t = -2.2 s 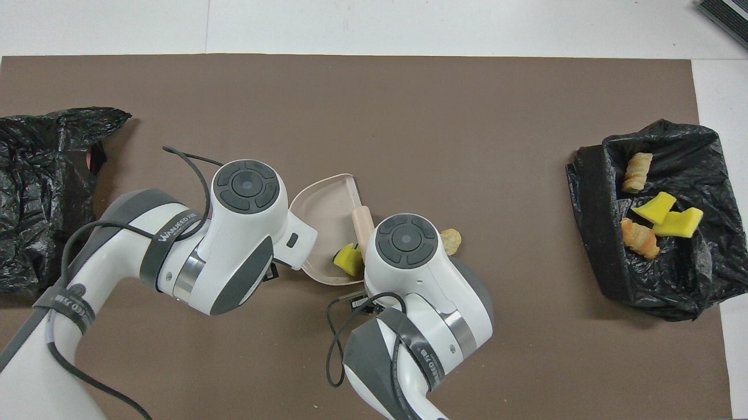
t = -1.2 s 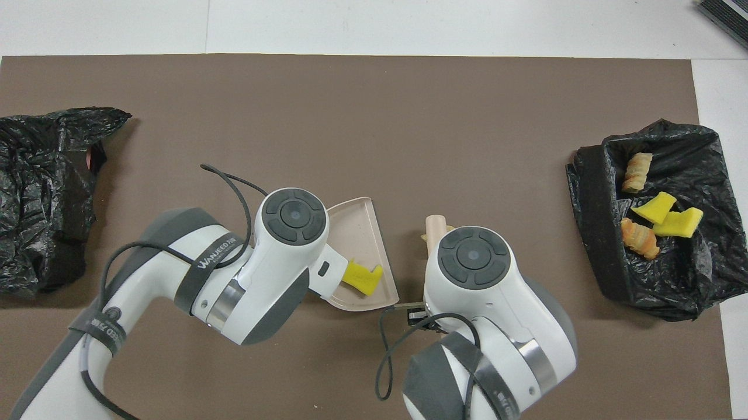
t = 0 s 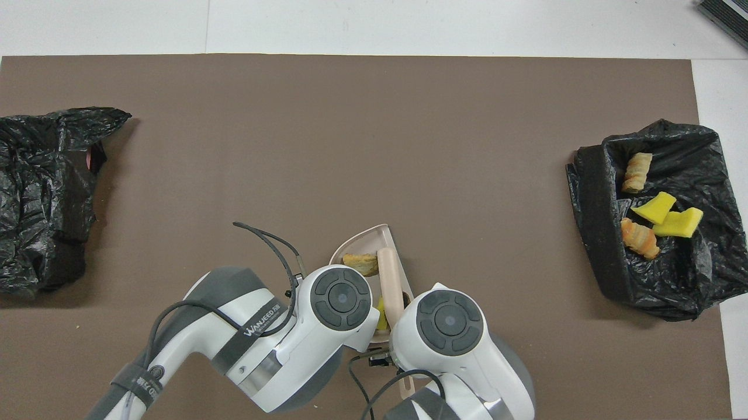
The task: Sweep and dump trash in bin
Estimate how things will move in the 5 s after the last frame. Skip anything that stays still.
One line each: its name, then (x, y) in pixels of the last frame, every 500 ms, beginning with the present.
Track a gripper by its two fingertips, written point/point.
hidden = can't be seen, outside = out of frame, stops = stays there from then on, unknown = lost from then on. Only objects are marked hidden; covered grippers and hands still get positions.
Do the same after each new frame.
beige dustpan: (362, 288) (353, 268) (314, 237) (253, 192) (179, 182) (90, 217) (21, 242) (5, 222) hidden hidden hidden
beige hand brush: (397, 318) (395, 318) (388, 316) (353, 354) (356, 370) stops
yellow sponge piece: (376, 312) (361, 298) (318, 266) (257, 219) (177, 208) (84, 235) (6, 259) hidden hidden hidden hidden
pale pastry piece: (360, 262) (346, 246) (310, 217) (254, 169) (186, 155) (104, 183) (25, 208) hidden hidden (33, 174) (34, 175)
brown nugget: hidden (381, 299) (347, 265) (288, 226) (208, 219) (110, 254) (23, 284) hidden hidden (21, 246) (19, 244)
robot's left gripper: (306, 320)/(301, 305) (295, 298)/(290, 284) (255, 265)/(251, 251) (188, 214)/(185, 199) (97, 193)/(98, 176) outside/(5, 193) outside outside outside outside outside
robot's right gripper: (410, 356)/(397, 357) (408, 354)/(395, 356) (398, 351)/(384, 352) (361, 401)/(347, 401) (365, 418)/(352, 418) (368, 413)/(353, 413) (375, 412)/(349, 413) (388, 375)/(351, 370) (456, 303)/(409, 293) (552, 262)/(498, 250) (626, 225)/(562, 210)

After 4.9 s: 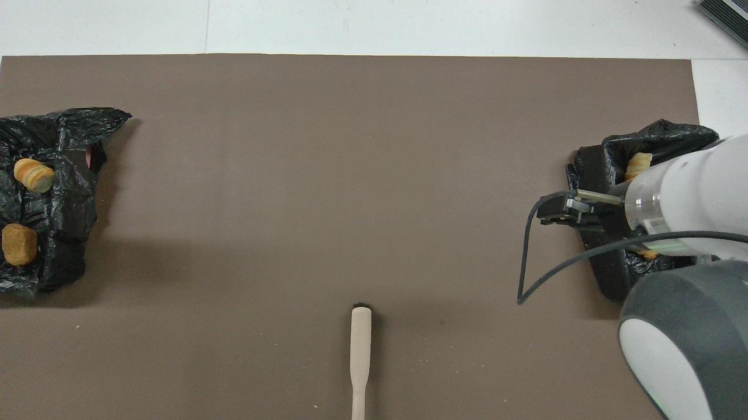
beige dustpan: hidden (16, 177) (50, 164) (149, 153) (239, 164) (336, 173) (371, 184) stops
robot's left gripper: outside outside outside (91, 208)/(75, 196) (212, 227)/(194, 222) (316, 225)/(301, 222) (368, 230)/(353, 228) (359, 207)/(315, 207) (277, 178)/(233, 181) (183, 173)/(135, 176) (83, 181)/(26, 187)
robot's right gripper: (607, 232)/(547, 216) (662, 216)/(592, 202) (693, 205)/(621, 190) (694, 200)/(622, 185) (698, 199)/(626, 191) (696, 198)/(625, 193) (686, 200)/(618, 194) stops

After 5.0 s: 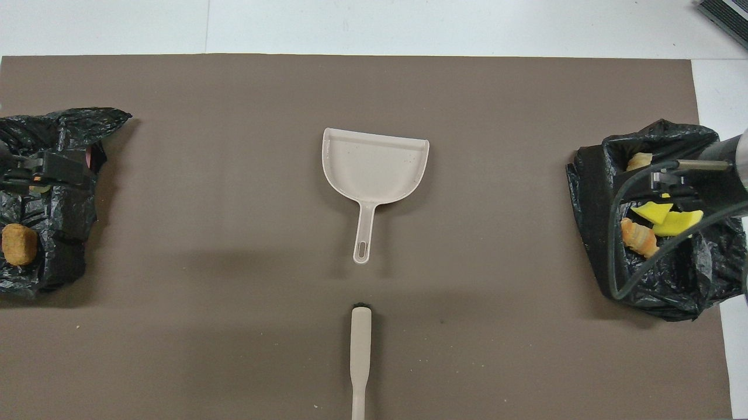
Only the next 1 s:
robot's left gripper: (81, 183)/(23, 188) (65, 210)/(1, 215) (69, 211)/(5, 215)

